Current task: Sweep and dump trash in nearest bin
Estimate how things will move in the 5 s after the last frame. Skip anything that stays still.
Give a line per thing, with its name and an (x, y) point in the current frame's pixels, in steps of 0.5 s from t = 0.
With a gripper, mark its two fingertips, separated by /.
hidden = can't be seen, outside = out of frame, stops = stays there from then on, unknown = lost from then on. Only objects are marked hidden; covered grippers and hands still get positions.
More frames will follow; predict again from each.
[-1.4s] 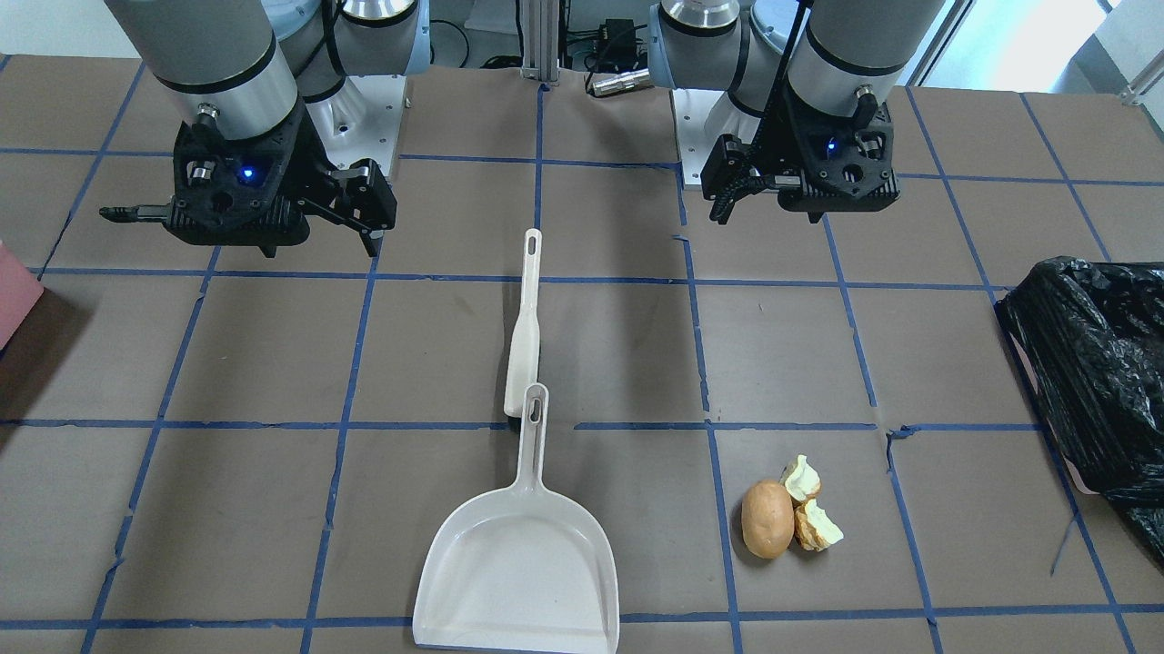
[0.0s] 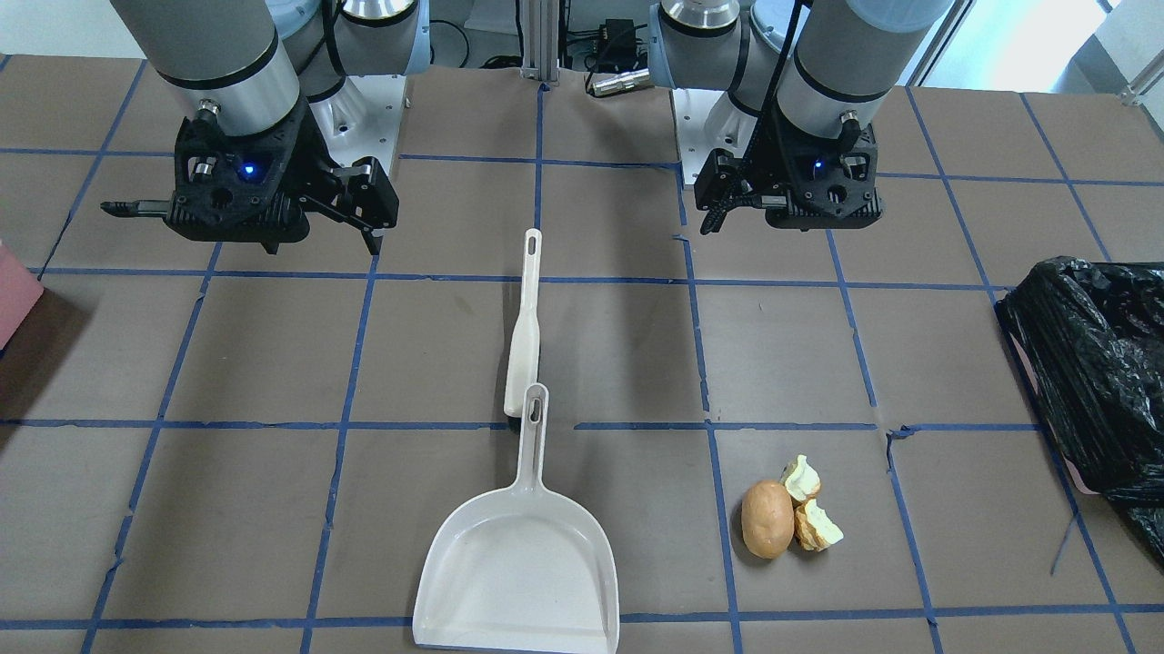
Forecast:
robot's left gripper: (795, 226)/(715, 226) (760, 262)/(681, 260) (737, 317)/(658, 313) (681, 376)/(603, 369) (619, 407)/(543, 397) (588, 422)/(515, 414) (565, 421)/(495, 413) (562, 418)/(496, 410) (558, 418)/(501, 411) (552, 418)/(507, 413) (541, 419)/(516, 416)
robot's right gripper: (372, 249)/(278, 247) (371, 248)/(278, 246) (384, 233)/(295, 230) (403, 224)/(319, 219) stops

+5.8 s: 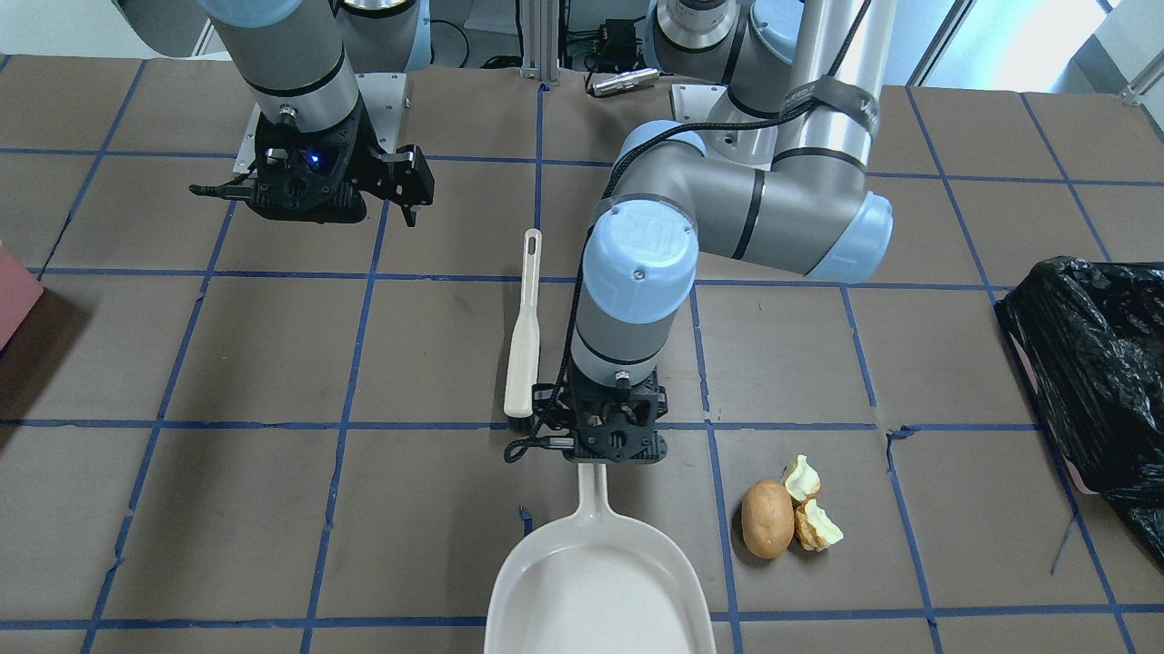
white dustpan: (598, 580) (759, 571) (919, 562) (1006, 554) (1024, 547) (1042, 540) (1040, 538) stops
robot's left gripper: (599, 436)/(572, 436) (744, 431)/(716, 433) (900, 403)/(871, 403) (1001, 389)/(971, 387) (1030, 390)/(1000, 387) (1043, 387)/(1012, 382) (1044, 387)/(1014, 382) (1040, 386)/(1010, 381) stops
robot's right gripper: (409, 222)/(325, 218) (429, 227)/(347, 223) (508, 242)/(431, 234) (574, 251)/(505, 238) (579, 255)/(518, 238) (567, 261)/(507, 245) (546, 268)/(486, 256) (552, 272)/(493, 263) (548, 272)/(497, 263) (538, 270)/(507, 265) (531, 270)/(514, 267)

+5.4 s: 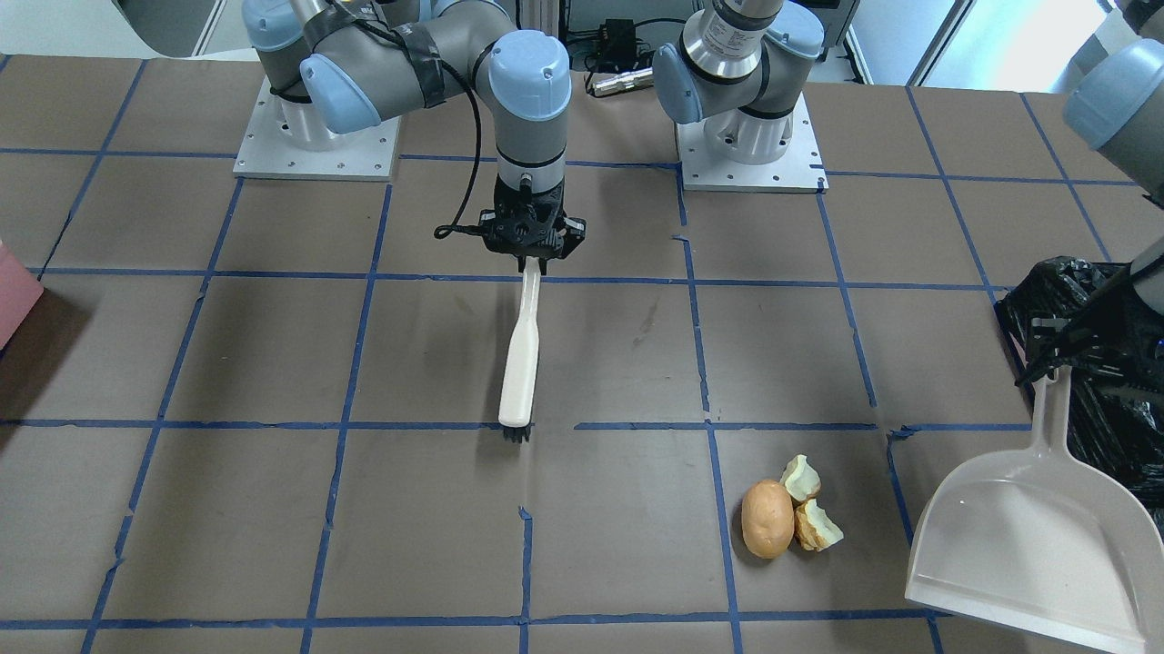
white hand brush: (524, 349) (545, 370) (564, 391) (574, 398) (604, 414) (635, 432) (660, 450) (684, 469) (698, 481) (705, 487) (712, 493)
white dustpan: (1039, 532) (1012, 509) (987, 486) (986, 476) (974, 470) (961, 463) (952, 468) (944, 477) (938, 481) (933, 479) (929, 478)
robot's left gripper: (1054, 384)/(1024, 378) (1073, 373)/(1043, 364) (1081, 369)/(1055, 353) (1086, 363)/(1061, 346) (1087, 396)/(1067, 375) (1099, 408)/(1084, 385) (1088, 424)/(1072, 402) (1075, 432)/(1060, 410) stops
robot's right gripper: (539, 273)/(521, 271) (551, 282)/(532, 281) (574, 306)/(555, 306) (585, 313)/(565, 313) (590, 319)/(569, 319) (625, 336)/(604, 337) (680, 365)/(659, 365) (692, 388)/(672, 388) (697, 398)/(677, 398) (704, 405)/(685, 406) (705, 405)/(685, 406)

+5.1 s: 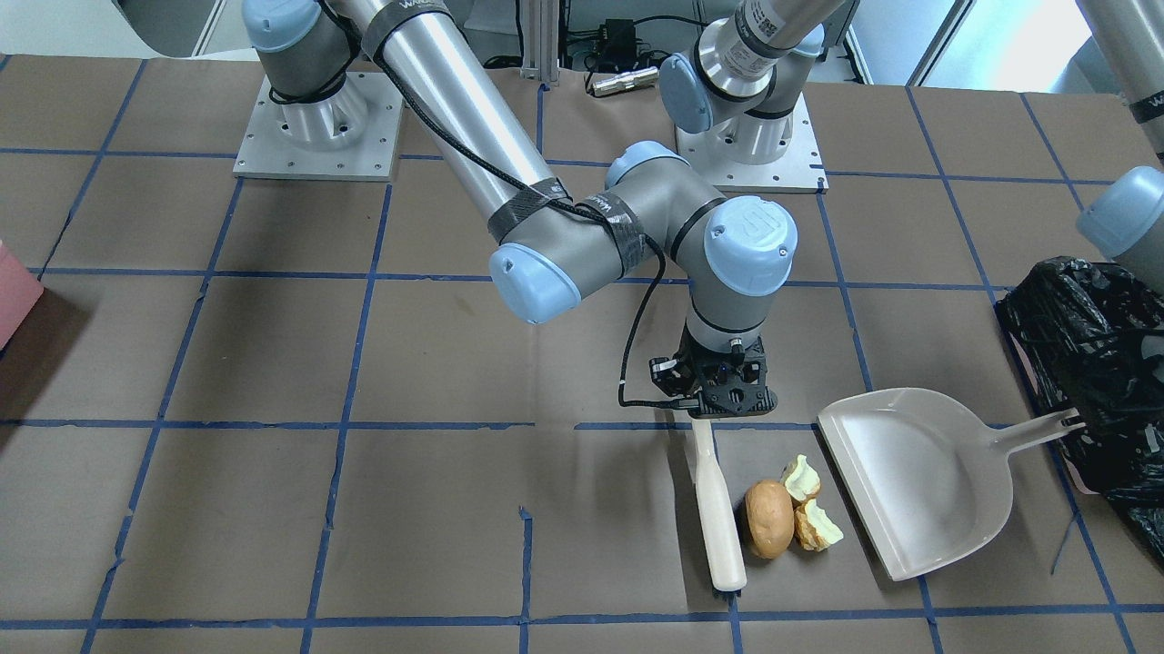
white hand brush: (713, 494) (713, 494) (713, 494) (719, 494) (731, 493) (743, 492) (762, 491) (784, 488) (803, 484) (812, 476) (822, 467)
brown potato: (768, 520) (768, 520) (768, 520) (771, 519) (778, 517) (784, 515) (802, 516) (824, 519) (844, 520) (859, 514) (873, 508)
pale bread piece: (800, 480) (800, 480) (800, 480) (802, 479) (805, 477) (809, 475) (820, 474) (834, 473) (845, 471) (849, 468) (852, 464)
golden crust bread piece: (818, 527) (818, 527) (818, 527) (820, 526) (824, 525) (828, 524) (846, 524) (868, 524) (888, 525) (903, 525) (919, 525)
robot's left gripper: (1065, 437)/(1051, 414) (1068, 453)/(1056, 429) (1059, 455)/(1047, 431) (1053, 458)/(1041, 435) (1050, 459)/(1039, 436) (1050, 459)/(1038, 436) stops
robot's right gripper: (705, 405)/(685, 406) (705, 404)/(685, 405) (706, 403)/(686, 404) (706, 403)/(687, 405) (710, 404)/(690, 405) (726, 406)/(706, 408) (751, 403)/(732, 405) (767, 401)/(748, 403) (784, 394)/(765, 397) (794, 389)/(775, 392) (800, 381)/(782, 384)

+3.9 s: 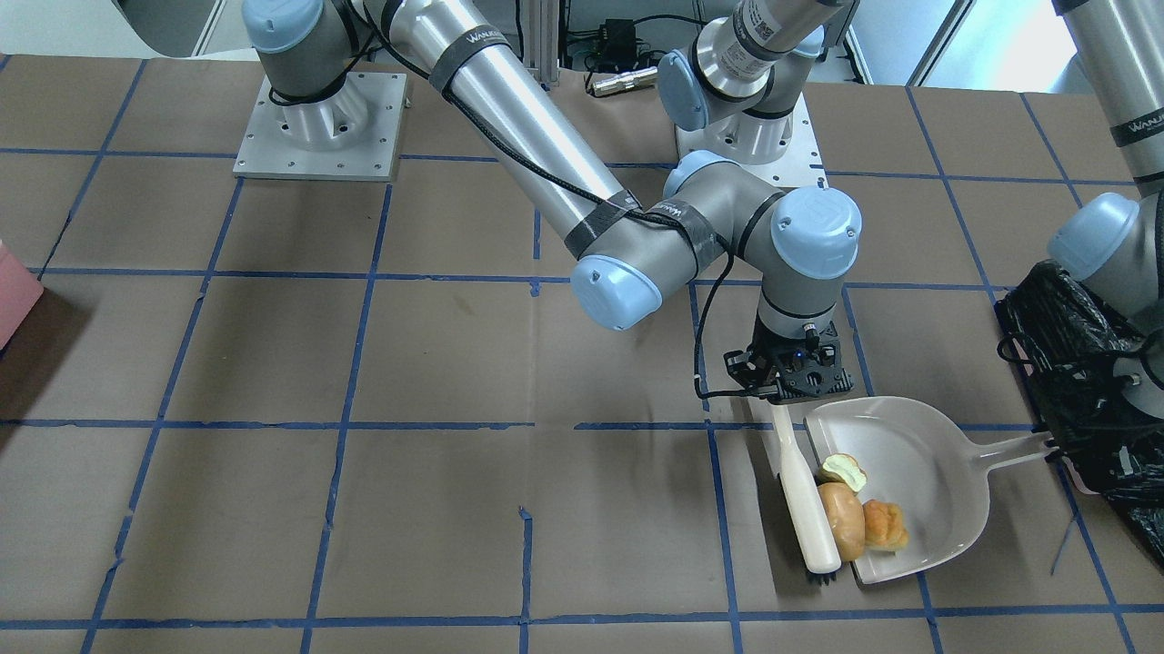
white hand brush: (800, 487) (810, 478) (819, 469) (828, 463) (833, 461) (833, 460) (819, 460) (776, 454) (716, 446) (657, 435) (602, 409)
white dustpan: (911, 485) (910, 486) (910, 486) (906, 486) (900, 486) (896, 487) (891, 491) (890, 494) (891, 497) (902, 494) (971, 461)
brown potato: (840, 521) (855, 516) (870, 510) (880, 503) (882, 500) (878, 502) (866, 507) (863, 513) (866, 520) (880, 520) (954, 489)
pale bread piece: (844, 472) (848, 469) (851, 465) (856, 460) (859, 456) (856, 456) (847, 460) (843, 465) (843, 470) (853, 470) (918, 442)
golden crust bread piece: (884, 525) (899, 525) (915, 525) (925, 523) (926, 522) (922, 525) (911, 529) (910, 532) (914, 534) (929, 530) (1007, 493)
robot's left gripper: (1046, 458)/(1034, 435) (1044, 459)/(1032, 436) (1043, 459)/(1031, 435) (1036, 456)/(1025, 433) (1034, 456)/(1022, 433) (1029, 459)/(1017, 436) (1020, 462)/(1008, 439) (1011, 460)/(998, 437) (1010, 456)/(996, 433) (1020, 449)/(1004, 426) (1057, 427)/(1038, 405)
robot's right gripper: (780, 396)/(761, 398) (792, 391)/(773, 394) (799, 382)/(780, 386) (805, 377)/(786, 381) (809, 373)/(790, 377) (806, 371)/(787, 374) (792, 371)/(773, 374) (764, 364)/(744, 365) (710, 354)/(689, 355) (665, 344)/(645, 344) (619, 321)/(600, 319)

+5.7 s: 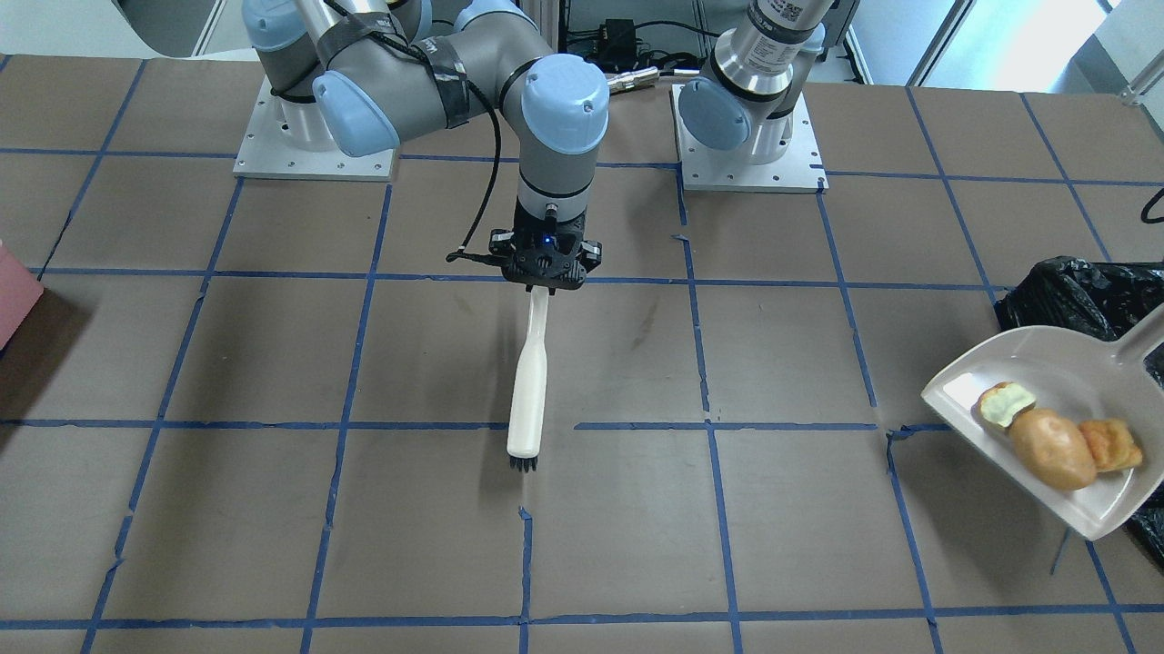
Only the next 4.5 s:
white hand brush: (529, 374) (528, 369) (530, 373) (534, 374) (539, 366) (545, 358) (546, 353) (544, 349) stops
white dustpan: (1062, 418) (1154, 336) (1162, 291) (1162, 259) stops
brown potato: (1051, 449) (1153, 376) hidden hidden hidden hidden hidden hidden hidden hidden
pale bread piece: (1004, 405) (1126, 344) (1150, 300) (1160, 266) (1160, 264) (1159, 261) (1159, 260) hidden hidden hidden
golden crust bread piece: (1109, 445) hidden hidden hidden hidden hidden (1124, 347) (1127, 351) stops
robot's left gripper: outside/(1148, 312) outside outside outside outside outside outside outside outside outside

